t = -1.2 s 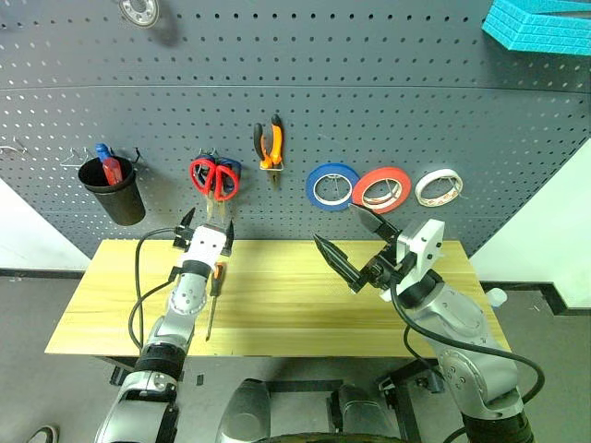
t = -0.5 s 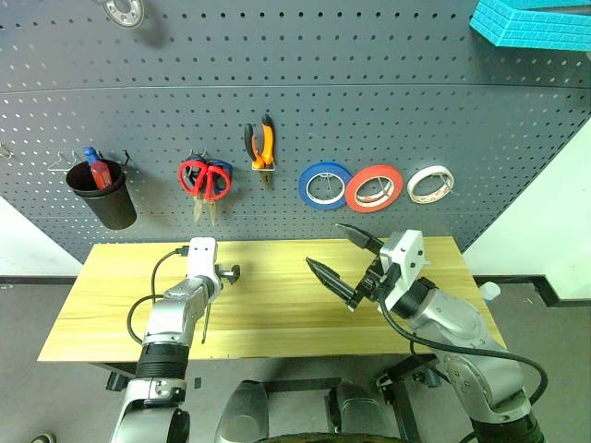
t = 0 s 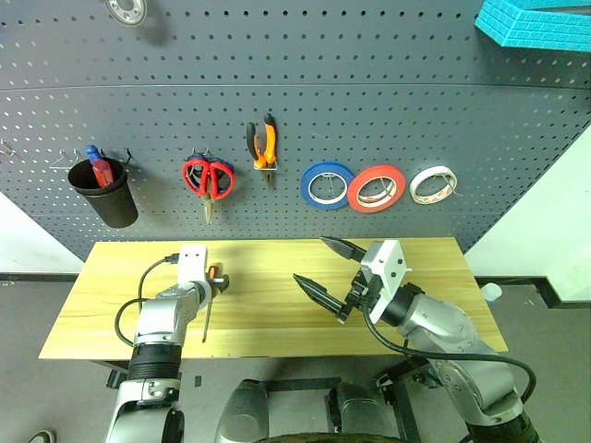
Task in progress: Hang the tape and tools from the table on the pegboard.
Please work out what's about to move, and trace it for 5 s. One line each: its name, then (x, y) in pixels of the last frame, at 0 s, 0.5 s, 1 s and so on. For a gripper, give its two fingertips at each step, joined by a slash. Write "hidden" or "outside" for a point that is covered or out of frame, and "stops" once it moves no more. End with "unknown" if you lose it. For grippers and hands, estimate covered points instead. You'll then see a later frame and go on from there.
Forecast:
orange and black screwdriver: (211, 295) (211, 295) (211, 297) (211, 298) (203, 281) (193, 232) (155, 169) (117, 104) (105, 89) (105, 92) (105, 97)
left gripper: (182, 280)/(227, 279) (187, 286)/(225, 286) (197, 287)/(222, 287) (207, 288)/(218, 288) (198, 273)/(210, 275) (188, 224)/(201, 227) (145, 164)/(165, 167) (104, 102)/(128, 104) (91, 87)/(116, 89) (93, 90)/(116, 90) (94, 94)/(115, 94)
right gripper: (293, 274)/(320, 237) (292, 278)/(319, 242) (293, 276)/(320, 240) (294, 274)/(321, 239) (295, 272)/(322, 236) (295, 274)/(317, 235) (297, 269)/(318, 230) (298, 262)/(319, 222) (300, 267)/(321, 227) (303, 277)/(324, 238) (307, 285)/(327, 246)

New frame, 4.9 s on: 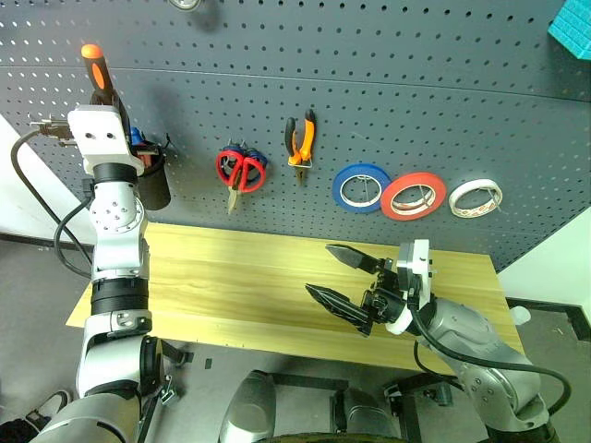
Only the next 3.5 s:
orange and black screwdriver: (105, 94) (104, 114) (102, 136) hidden hidden (132, 159) (127, 162) (121, 168)
left gripper: (94, 91)/(115, 91) (84, 95)/(121, 95) (72, 96)/(129, 97) (87, 68)/(157, 78) (164, 83)/(226, 108) (234, 191)/(270, 215) (224, 245)/(254, 264) (210, 265)/(240, 277)
right gripper: (305, 285)/(326, 246) (307, 286)/(328, 247) (308, 287)/(328, 249) (309, 277)/(329, 238) (320, 262)/(340, 225) (345, 273)/(367, 244) (365, 291)/(391, 266) (370, 298)/(397, 278)

